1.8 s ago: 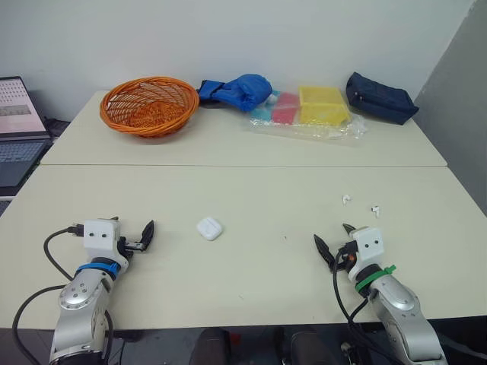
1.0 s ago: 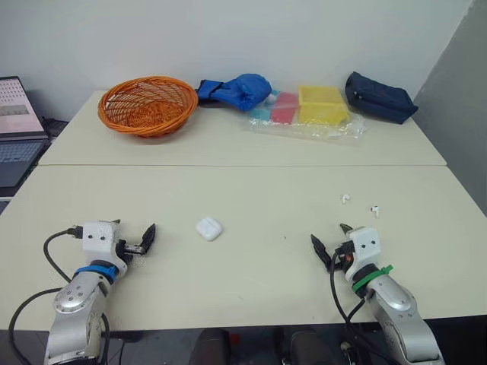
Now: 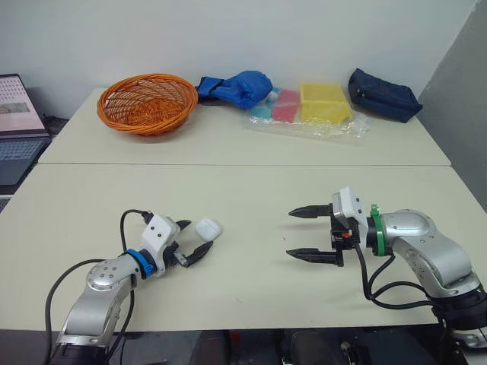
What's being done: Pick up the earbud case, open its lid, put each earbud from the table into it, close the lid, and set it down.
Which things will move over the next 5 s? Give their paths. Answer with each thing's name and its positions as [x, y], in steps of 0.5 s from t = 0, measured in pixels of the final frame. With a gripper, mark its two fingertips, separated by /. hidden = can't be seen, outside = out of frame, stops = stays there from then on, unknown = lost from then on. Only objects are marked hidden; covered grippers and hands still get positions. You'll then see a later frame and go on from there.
white earbud case: [209, 229] [209, 229] [211, 227] [244, 185] [256, 180] [264, 176] [265, 176] [266, 180] [263, 189] [259, 187] [257, 186]
left gripper: [192, 221]/[213, 242] [201, 217]/[222, 238] [205, 220]/[221, 235] [247, 170]/[247, 198] [260, 165]/[258, 192] [266, 161]/[264, 191] [263, 161]/[261, 196] [261, 162]/[255, 198] [256, 172]/[249, 193] [260, 173]/[255, 191] [260, 175]/[255, 192]
right gripper: [286, 252]/[288, 214] [288, 249]/[291, 211] [289, 246]/[293, 210] [266, 199]/[279, 177] [250, 193]/[267, 175] [244, 188]/[260, 174] [250, 185]/[262, 175] [255, 187]/[266, 178] [255, 195]/[266, 186] [250, 194]/[263, 184] [249, 193]/[261, 183]

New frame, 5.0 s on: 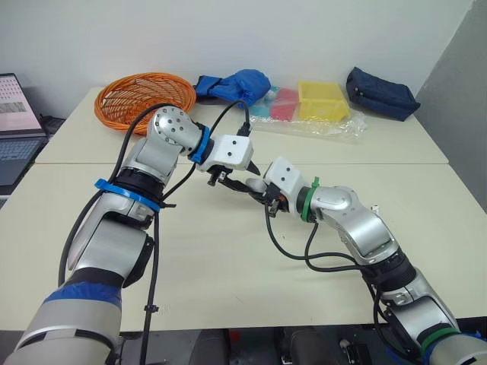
white earbud case: [257, 186] [258, 186] [262, 185] [269, 183] [276, 181] [277, 175] [267, 166] [249, 151] [247, 144] [246, 144] [247, 152]
white earbud: hidden hidden hidden hidden [346, 198] [346, 198] [346, 198] [346, 198] hidden hidden [342, 252]
left gripper: [260, 175]/[255, 192] [259, 178]/[254, 191] [261, 179]/[259, 191] [267, 179]/[267, 190] [272, 178]/[275, 189] [272, 175]/[275, 186] [263, 168]/[267, 177] [245, 155]/[252, 162] [243, 149]/[250, 156] [242, 149]/[250, 156] [243, 156]/[250, 163]
right gripper: [249, 193]/[261, 183] [250, 193]/[262, 183] [257, 192]/[269, 177] [268, 189]/[280, 167] [279, 187]/[291, 156] [292, 176]/[306, 151] [317, 176]/[337, 162] [337, 192]/[366, 188] [335, 193]/[352, 191] [325, 198]/[333, 196] [330, 234]/[334, 228]

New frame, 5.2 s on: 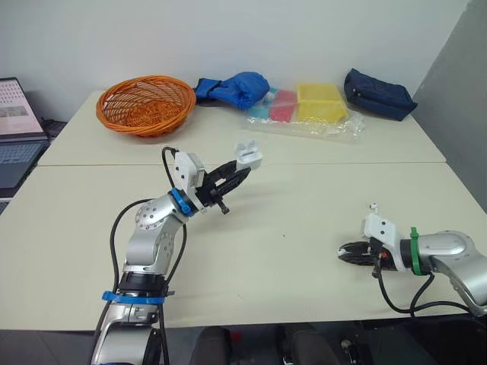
white earbud case: [248, 156] [247, 159] [250, 159] [249, 161] [248, 162] [247, 162] [247, 160] [249, 160] [252, 164] [250, 169] [253, 174]
white earbud: [342, 252] [347, 253] [342, 251] [339, 250] [340, 251] [341, 252] [340, 254] [345, 259] hidden [408, 271] [437, 275]
left gripper: [244, 160]/[251, 168] [243, 163]/[250, 170] [247, 163]/[253, 170] [245, 164]/[252, 172] [245, 166]/[251, 174] [244, 166]/[251, 173] [244, 164]/[251, 171] [245, 164]/[252, 172] [248, 168]/[255, 176] [247, 173]/[253, 180] [248, 177]/[255, 186]
right gripper: [338, 256]/[340, 248] [349, 262]/[353, 242] [336, 263]/[345, 246] [341, 265]/[336, 241] [349, 266]/[332, 246] [349, 263]/[332, 251] [344, 259]/[334, 254] [351, 263]/[345, 257] [376, 254]/[380, 247] [403, 275]/[407, 268] [434, 279]/[435, 271]

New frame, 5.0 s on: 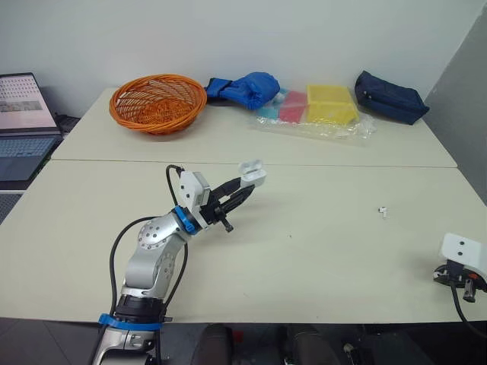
white earbud case: [253, 174] [253, 174] [256, 179] [254, 180] [254, 181] [253, 181] [256, 178] [258, 169] [260, 155] [262, 144] [264, 144]
white earbud: [437, 275] [442, 277] [444, 277] [441, 273] [439, 272] [437, 270] hidden hidden hidden [267, 132] [262, 136]
left gripper: [248, 177]/[255, 186] [250, 177]/[256, 186] [252, 182]/[259, 190] [250, 184]/[257, 192] [250, 184]/[257, 192] [250, 185]/[257, 192] [252, 182]/[259, 190] [255, 173]/[262, 181] [257, 160]/[265, 167] [259, 149]/[267, 157] [261, 149]/[269, 157]
right gripper: [434, 279]/[435, 271] [438, 282]/[441, 264] [448, 298]/[448, 279] [442, 284]/[442, 265] [438, 282]/[438, 265] [434, 279]/[434, 265] [403, 262]/[403, 251] [356, 223]/[359, 216] [305, 173]/[310, 167] [262, 134]/[271, 129] [257, 137]/[266, 132]

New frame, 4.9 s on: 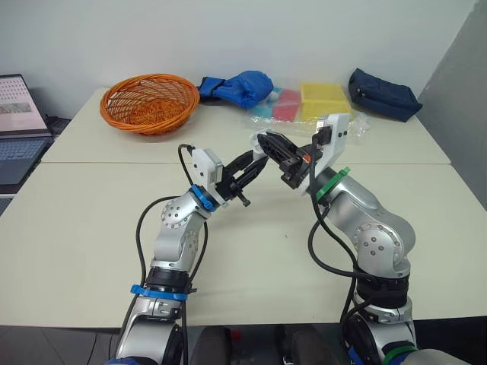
white earbud case: [263, 144] [265, 144] [265, 144] [266, 144] [265, 145] [263, 146] [264, 147] [264, 148] [270, 154] [271, 158] [272, 161]
white earbud: [263, 135] [260, 141] hidden [261, 147] [260, 148] [259, 148] [259, 150] [259, 151] [266, 156] [267, 160] [268, 162]
white earbud: hidden hidden hidden [378, 209] [378, 209] hidden hidden hidden [453, 284] [455, 274] [450, 270]
left gripper: [260, 149]/[269, 157] [262, 149]/[270, 157] [262, 150]/[271, 157] [262, 149]/[270, 157] [260, 151]/[269, 157] [259, 151]/[268, 158] [259, 152]/[268, 159] [259, 153]/[268, 160] [266, 158]/[273, 167] [267, 162]/[275, 170] [268, 165]/[275, 173]
right gripper: [257, 136]/[266, 132] [255, 141]/[264, 136] [252, 141]/[263, 135] [292, 135]/[302, 123] [382, 209]/[407, 198] [366, 201]/[391, 195] [372, 205]/[387, 201] [374, 210]/[381, 208] [433, 274]/[434, 266] [449, 280]/[447, 270] [445, 276]/[443, 266]

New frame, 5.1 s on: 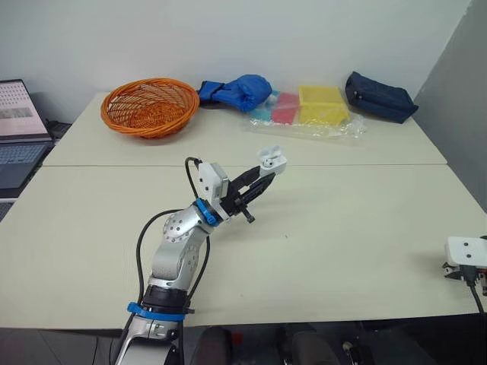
white earbud: [268, 163] [268, 165] [268, 167] [267, 168] [267, 168] [268, 167] [268, 167] [267, 163] [273, 159] [275, 158] [277, 158]
white earbud: [449, 270] [448, 268] [447, 265] [450, 267] [454, 269] [454, 269] [449, 270] [340, 170] [296, 144] [288, 146] [286, 152]
left gripper: [268, 166]/[275, 173] [268, 168]/[275, 176] [268, 170]/[275, 178] [267, 171]/[274, 179] [266, 171]/[274, 179] [267, 170]/[275, 178] [267, 170]/[275, 177] [267, 166]/[274, 174] [273, 162]/[280, 170] [275, 160]/[283, 169] [277, 160]/[284, 169]
right gripper: [444, 276]/[442, 266] [443, 275]/[441, 263] [445, 273]/[443, 259] [450, 274]/[448, 260] [455, 277]/[452, 263] [454, 275]/[452, 265] [448, 275]/[447, 266] [333, 175]/[342, 167] [288, 146]/[299, 140] [282, 148]/[297, 139] [282, 152]/[301, 140]

